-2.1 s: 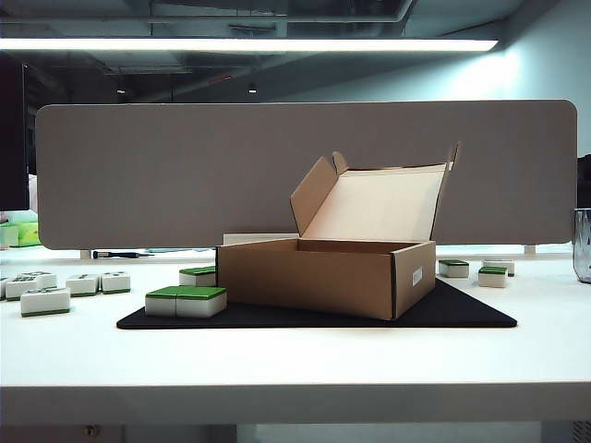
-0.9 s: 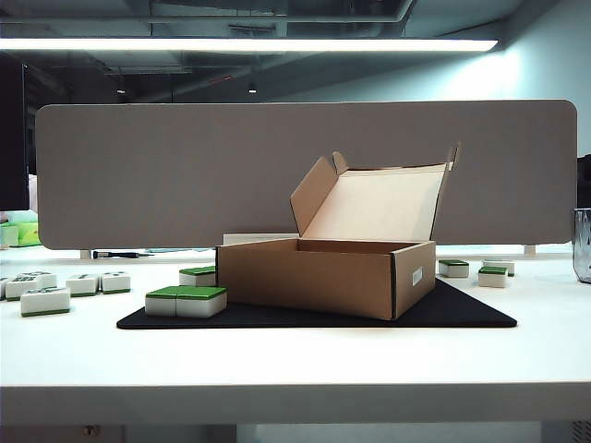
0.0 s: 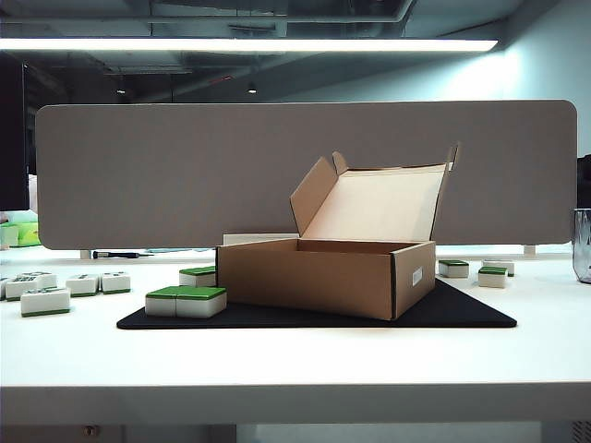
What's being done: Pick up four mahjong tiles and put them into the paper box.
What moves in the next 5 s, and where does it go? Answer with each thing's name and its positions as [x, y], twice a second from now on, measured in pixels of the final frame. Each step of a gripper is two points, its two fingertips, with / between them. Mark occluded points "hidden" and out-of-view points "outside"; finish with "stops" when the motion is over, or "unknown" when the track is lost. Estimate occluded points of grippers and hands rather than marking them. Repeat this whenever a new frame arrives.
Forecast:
robot's left gripper: outside outside outside outside outside [92, 102]/[95, 101] [163, 174]/[165, 173] [154, 242]/[173, 239] [148, 265]/[217, 266] [159, 287]/[227, 289] [163, 305]/[231, 309]

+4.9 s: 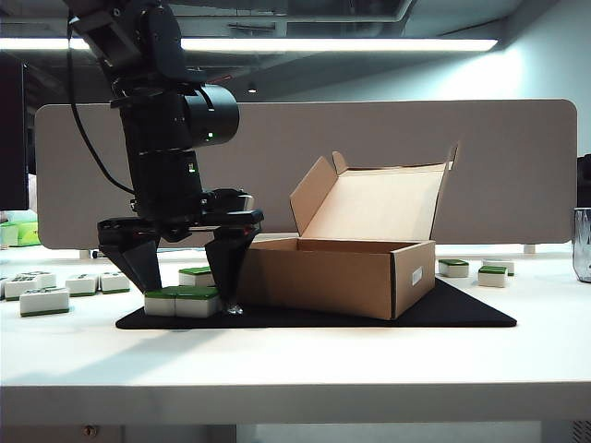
green and white mahjong tile: [166, 301] [165, 299] [196, 234] [273, 223] hidden hidden hidden hidden hidden hidden hidden
green and white mahjong tile: [200, 302] [199, 300] [229, 231] [301, 217] hidden hidden hidden hidden hidden hidden hidden
robot's left gripper: [163, 304]/[231, 308] [168, 305]/[217, 307] [216, 221]/[263, 211] [286, 236]/[330, 231] [299, 282]/[343, 282] [294, 285]/[337, 290] [294, 290]/[340, 297] [293, 291]/[352, 297] [289, 250]/[348, 250] [241, 197]/[296, 201] [195, 208]/[255, 200]

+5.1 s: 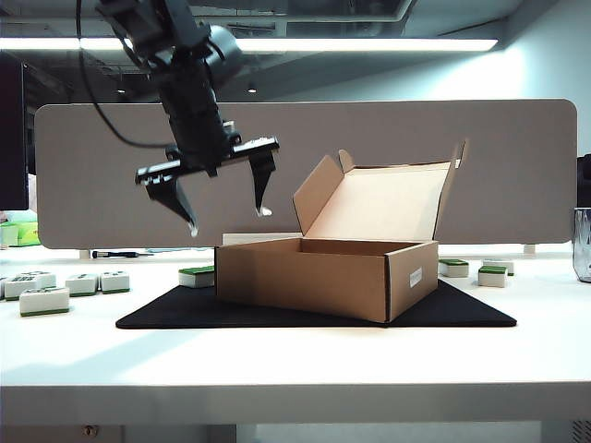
green and white mahjong tile: [198, 277] [198, 277] [198, 277] [198, 277] [198, 277] [198, 277] [198, 277] [198, 277] [194, 277] [237, 239] [295, 189]
robot's left gripper: [197, 228]/[257, 213] [171, 262]/[231, 249] [185, 254]/[241, 242] [187, 252]/[243, 258] [190, 256]/[241, 266] [183, 247]/[223, 259] [177, 264]/[209, 272] [183, 268]/[214, 273] [184, 283]/[209, 285] [197, 230]/[224, 229] [302, 207]/[332, 200]

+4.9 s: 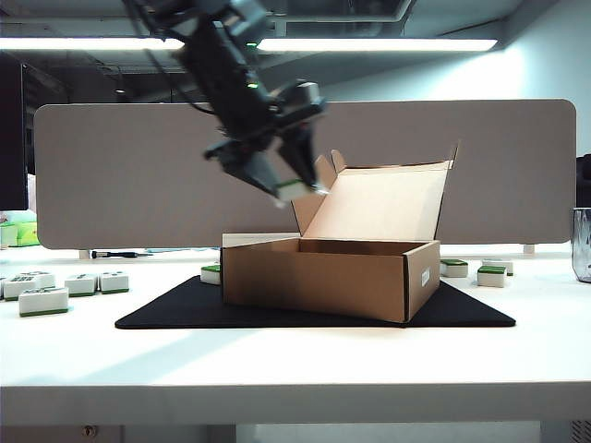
green and white mahjong tile: [218, 274] [218, 274] [218, 274] [218, 274] [218, 274] [218, 274] [218, 274] [221, 262] [240, 212] [327, 208] hidden
robot's left gripper: [283, 198]/[312, 190] [298, 263]/[332, 263] [287, 273]/[338, 274] [297, 227]/[344, 224] [204, 197]/[245, 196] [218, 253]/[251, 256] [211, 271]/[245, 277] [213, 277]/[234, 281] [233, 212]/[257, 208] [318, 213]/[344, 210] [313, 271]/[339, 274]

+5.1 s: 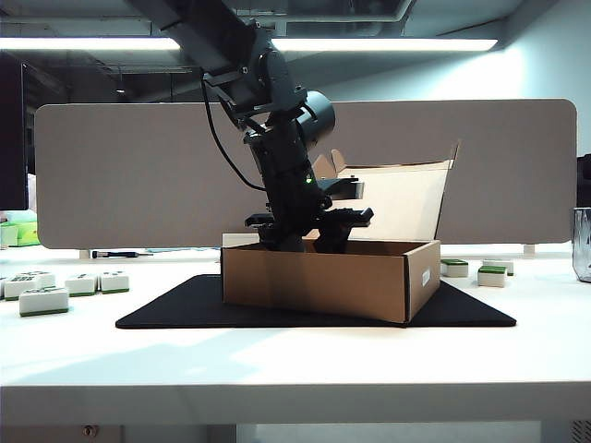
robot's left gripper: [312, 276]/[339, 279] [307, 282]/[343, 286] [306, 245]/[343, 247] [251, 169]/[288, 166] [80, 81]/[120, 78] outside outside outside outside outside outside

